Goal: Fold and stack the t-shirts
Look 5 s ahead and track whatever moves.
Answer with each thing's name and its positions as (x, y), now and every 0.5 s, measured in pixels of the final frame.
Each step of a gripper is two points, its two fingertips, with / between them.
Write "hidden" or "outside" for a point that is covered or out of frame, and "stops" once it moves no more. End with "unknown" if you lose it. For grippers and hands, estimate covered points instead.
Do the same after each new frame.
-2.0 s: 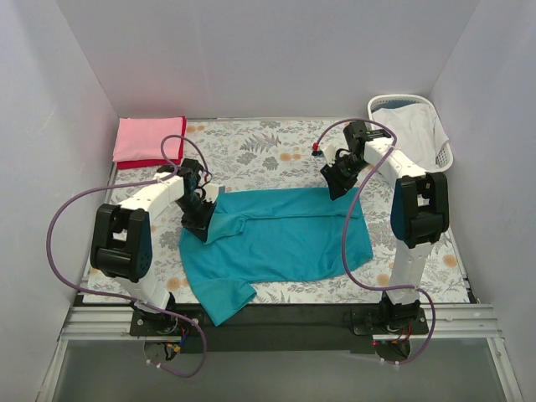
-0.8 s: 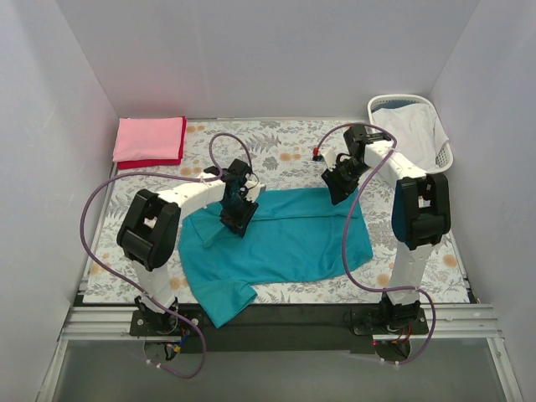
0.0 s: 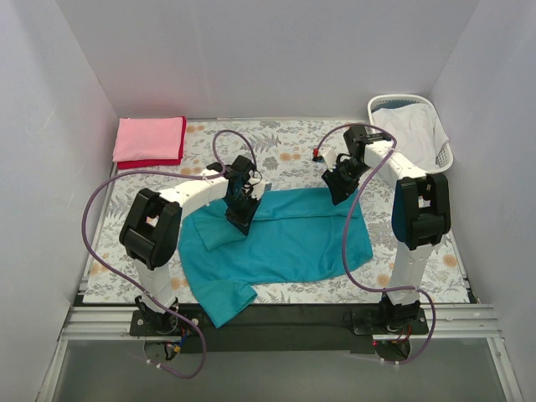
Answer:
teal t-shirt: (269, 243) (269, 243) (268, 241) (265, 213) (264, 206) (264, 206) (264, 206) (264, 207) stops
robot's left gripper: (247, 234)/(248, 235) (244, 229)/(250, 231) (192, 208)/(199, 208) (191, 181)/(197, 180) (188, 173)/(197, 172) (191, 214)/(201, 213) (192, 215)/(202, 214) (190, 218)/(201, 218) (189, 219)/(200, 219) (191, 223)/(201, 223) (190, 242)/(199, 242)
robot's right gripper: (334, 204)/(337, 199) (333, 206)/(337, 201) (333, 204)/(336, 200) (332, 186)/(339, 180) (338, 184)/(346, 175) (339, 216)/(346, 209) (341, 217)/(342, 217) (349, 230)/(349, 230) (357, 243)/(361, 239) (345, 233)/(347, 230) (354, 246)/(358, 243)

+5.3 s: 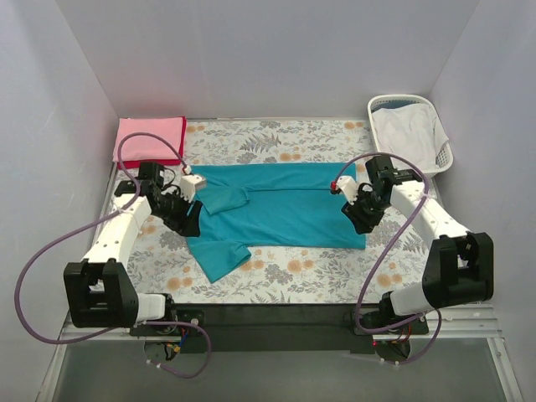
robot's left gripper: (191, 227)/(201, 234) (201, 245)/(209, 254) (205, 254)/(212, 266) (207, 264)/(208, 268) (205, 258)/(206, 260) (197, 225)/(198, 226) (196, 194)/(197, 196) (195, 195)/(196, 196) (183, 192)/(192, 197) (185, 219)/(197, 221) (186, 223)/(199, 224)
robot's right gripper: (357, 233)/(362, 225) (355, 250)/(357, 242) (360, 245)/(360, 245) (360, 244)/(360, 244) (361, 242)/(361, 242) (363, 223)/(363, 223) (354, 199)/(354, 199) (350, 197)/(350, 197) (352, 199)/(358, 188) (352, 209)/(361, 204) (352, 212)/(361, 210)

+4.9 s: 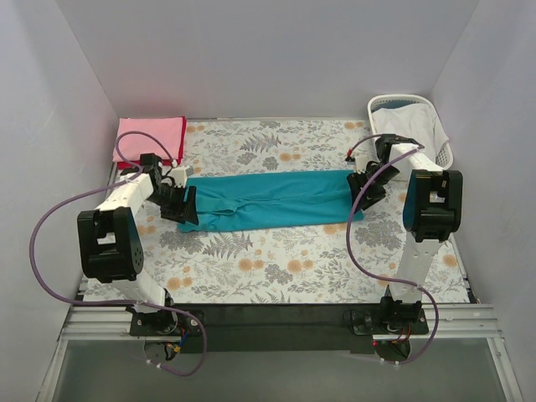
teal t-shirt: (270, 201) (270, 201) (271, 203) (273, 208) stops
robot's left gripper: (185, 222)/(198, 223) (186, 225)/(199, 225) (193, 225)/(194, 225) (187, 238)/(190, 238) (196, 216)/(206, 221) (221, 220)/(230, 229) (223, 220)/(232, 230) (230, 222)/(237, 232) (236, 210)/(238, 211) (234, 197)/(241, 203) (193, 217)/(209, 214)
robot's right gripper: (353, 212)/(362, 209) (352, 214)/(357, 213) (357, 214)/(357, 214) (362, 227)/(363, 227) (359, 216)/(367, 213) (355, 204)/(364, 200) (357, 206)/(357, 206) (357, 204)/(357, 204) (358, 206)/(358, 206) (356, 208)/(362, 206) (333, 194)/(343, 187)

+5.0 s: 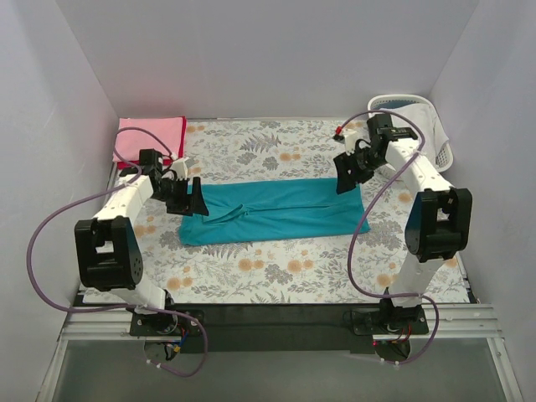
teal t-shirt: (274, 211) (274, 211) (275, 210) (276, 209) (276, 209) (276, 209) (276, 209) (276, 208) (276, 202) (277, 201) (276, 205)
robot's left gripper: (193, 214)/(209, 213) (200, 223)/(214, 213) (205, 220)/(216, 208) (210, 212)/(219, 200) (215, 201)/(220, 186) (197, 182)/(198, 177) (206, 213)/(207, 212) (222, 217)/(222, 216) (226, 194)/(227, 193) (222, 188)/(225, 185) (207, 213)/(211, 210)
robot's right gripper: (338, 192)/(348, 185) (324, 213)/(333, 206) (325, 219)/(334, 212) (326, 220)/(334, 213) (327, 222)/(336, 215) (316, 205)/(316, 205) (294, 214)/(294, 214) (297, 220)/(297, 220) (299, 225)/(299, 225) (308, 219)/(308, 219) (331, 225)/(331, 225)

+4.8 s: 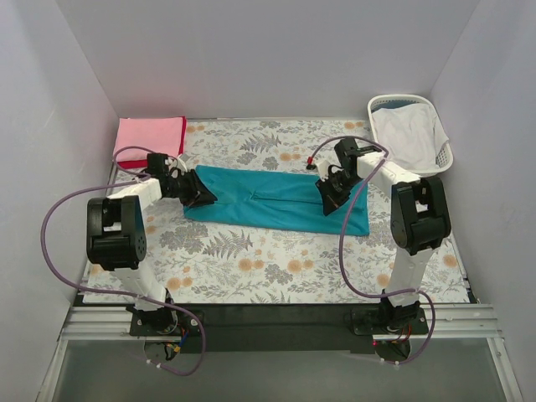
teal t-shirt: (277, 200) (274, 213) (266, 217) (261, 217) (265, 215) stops
robot's left gripper: (214, 201)/(217, 198) (201, 212)/(204, 210) (198, 160)/(205, 158) (220, 185)/(226, 184) (238, 182)/(244, 181) (233, 178)/(239, 177) stops
robot's right gripper: (324, 214)/(324, 214) (329, 239)/(329, 239) (295, 231)/(295, 231) (296, 244)/(296, 244) (285, 268)/(285, 267) (267, 236)/(267, 235) (251, 209)/(252, 209) (253, 209)/(253, 209) (251, 210)/(253, 209) (252, 212)/(252, 212) (255, 212)/(255, 212)

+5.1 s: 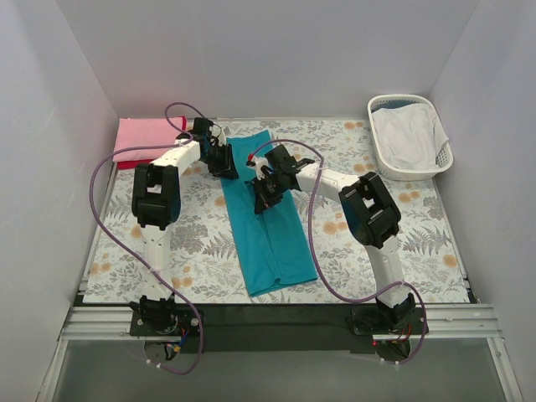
teal t-shirt: (266, 214) (266, 214) (266, 212) (264, 203) (270, 191) (270, 190) (269, 190) (269, 190) (269, 190) (269, 190) (271, 195)
robot's left gripper: (232, 178)/(237, 177) (232, 178)/(239, 177) (230, 170)/(236, 169) (237, 171)/(243, 170) (239, 155)/(250, 155) (228, 172)/(238, 184) (244, 250)/(246, 268) (252, 250)/(253, 266) (252, 249)/(253, 266) (254, 255)/(255, 270) (257, 258)/(257, 260)
robot's right gripper: (255, 212)/(255, 212) (255, 211)/(260, 209) (281, 188)/(281, 188) (283, 197)/(283, 197) (287, 178)/(292, 177) (309, 191)/(314, 181) (316, 261)/(313, 247) (309, 261)/(306, 250) (304, 250)/(303, 247) (304, 250)/(304, 250) (305, 254)/(305, 254)

